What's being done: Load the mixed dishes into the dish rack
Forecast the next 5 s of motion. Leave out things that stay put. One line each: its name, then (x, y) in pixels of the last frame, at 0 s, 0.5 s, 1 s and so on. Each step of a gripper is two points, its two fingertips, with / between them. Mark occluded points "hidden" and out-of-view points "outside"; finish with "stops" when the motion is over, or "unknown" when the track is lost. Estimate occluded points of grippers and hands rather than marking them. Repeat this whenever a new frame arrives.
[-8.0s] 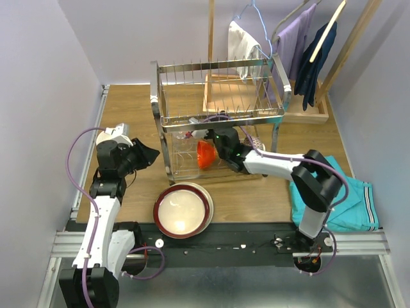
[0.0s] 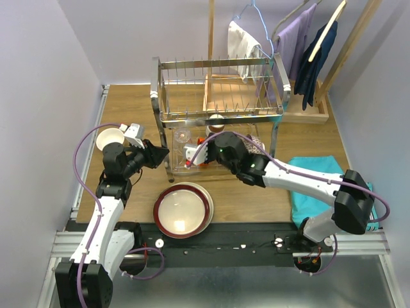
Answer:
two-tier metal dish rack: (219, 116) (219, 116) (218, 116) (218, 116) (218, 116) (218, 116) (218, 115) (217, 115) (216, 113) (214, 109) (212, 107)
orange bowl: (205, 153) (204, 152) (204, 152) (204, 152) hidden hidden hidden (204, 151) (203, 150) (201, 146) (199, 143)
clear drinking glass: (183, 138) (183, 137) (183, 137) (183, 137) (183, 137) (183, 137) (182, 137) (182, 136) (181, 135) (179, 130) (177, 127)
robot's left gripper: (164, 148)/(167, 148) (164, 148)/(166, 148) (163, 148)/(166, 148) (164, 148)/(166, 148) (164, 148)/(166, 148) (164, 148)/(167, 148) (153, 145)/(164, 151) (126, 147)/(138, 146) (137, 138)/(137, 138) (141, 138)/(141, 138) (141, 135)/(141, 135)
robot's right gripper: (210, 134)/(210, 134) (195, 150)/(195, 150) (199, 147)/(199, 147) (195, 130)/(195, 130) (182, 149)/(182, 149) (179, 154)/(179, 154) (190, 165)/(190, 155) (213, 167)/(225, 155) (205, 140)/(205, 140) (201, 125)/(201, 125) (214, 118)/(214, 118)

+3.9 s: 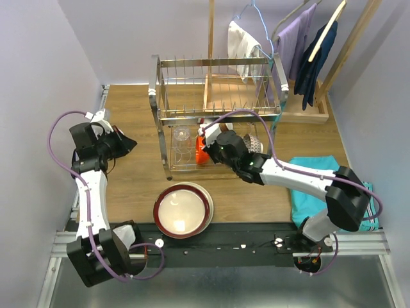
two-tier metal dish rack: (217, 114) (214, 110) stops
orange bowl: (204, 151) (201, 147) stops
clear drinking glass: (182, 136) (180, 131) stops
black and white patterned bowl: (252, 145) hidden hidden hidden (245, 150) stops
white and brown cup: (220, 128) (220, 123) (220, 119) hidden hidden hidden hidden (215, 125) stops
robot's left gripper: (135, 141)/(135, 141) (140, 137)/(140, 137) (141, 135)/(141, 135) (142, 139)/(142, 139) (143, 139)/(143, 139) (143, 141)/(143, 141) stops
robot's right gripper: (207, 145)/(207, 145) (201, 132)/(201, 132) (212, 119)/(212, 119) (219, 112)/(219, 112) (227, 112)/(227, 112) (228, 116)/(228, 116) (221, 112)/(221, 112) (229, 107)/(229, 107) (234, 114)/(234, 114) (226, 113)/(226, 113) (236, 110)/(236, 110)

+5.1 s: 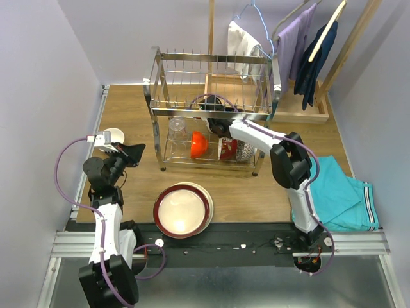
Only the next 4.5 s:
two-tier metal dish rack: (211, 109) (211, 109) (211, 109) (201, 109) (190, 108) (182, 107) stops
orange bowl: (199, 145) (199, 145) (199, 145) (190, 145) (181, 144) (175, 143) stops
clear drinking glass: (177, 129) (177, 129) (177, 129) (169, 128) (161, 128) (155, 127) stops
dark red floral bowl: (227, 148) (227, 148) (227, 148) (219, 148) (210, 148) (204, 147) (202, 147) (201, 147) (201, 147) (201, 143)
black and white patterned bowl: (245, 150) (245, 150) (245, 150) (236, 150) (227, 150) (221, 148) (219, 146) (218, 146) stops
white and brown cup: (215, 125) hidden hidden hidden hidden hidden hidden hidden (188, 115) (188, 115)
light blue hanger: (256, 29) (256, 29) (256, 29) (252, 29) (247, 29) (242, 29) (238, 28) stops
robot's left gripper: (143, 143)/(143, 143) (144, 143)/(144, 143) (145, 145)/(145, 145) (149, 147)/(149, 147) (164, 151)/(164, 151) (168, 151)/(168, 151) (167, 149)/(167, 149) (167, 152)/(167, 152) (169, 141)/(172, 142) (156, 144)/(164, 150)
robot's right gripper: (240, 110)/(240, 110) (240, 120)/(240, 120) (233, 119)/(233, 119) (213, 120)/(213, 120) (205, 117)/(205, 117) (188, 111)/(188, 111) (170, 112)/(170, 112) (175, 107)/(175, 107) (187, 104)/(187, 104) (173, 139)/(173, 126)

